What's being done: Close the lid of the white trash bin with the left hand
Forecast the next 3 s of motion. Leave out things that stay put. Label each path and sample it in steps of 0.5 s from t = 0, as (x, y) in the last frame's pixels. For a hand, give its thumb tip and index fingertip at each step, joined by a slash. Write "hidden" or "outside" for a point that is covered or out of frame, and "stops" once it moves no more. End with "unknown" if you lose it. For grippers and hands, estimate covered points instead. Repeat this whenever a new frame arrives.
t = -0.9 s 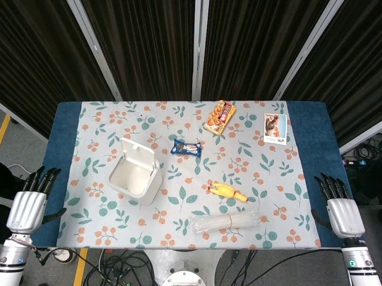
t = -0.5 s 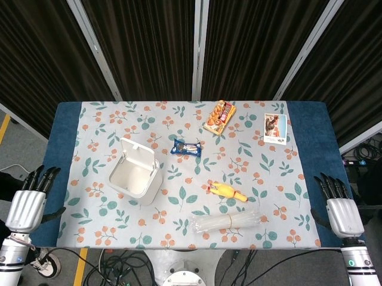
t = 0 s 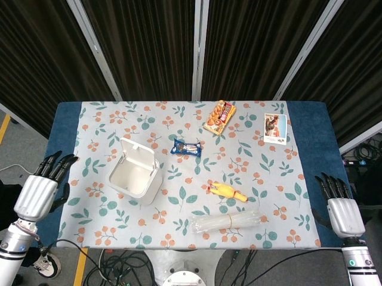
white trash bin lid: (138, 153) (138, 153) (138, 153) (137, 155) (134, 168) (135, 173) (135, 173)
left robot hand: (67, 183)/(78, 157) (101, 173)/(122, 149) (126, 161)/(149, 142) (129, 163)/(151, 145) (118, 177)/(139, 157) (116, 182)/(137, 164) (119, 184)/(139, 164)

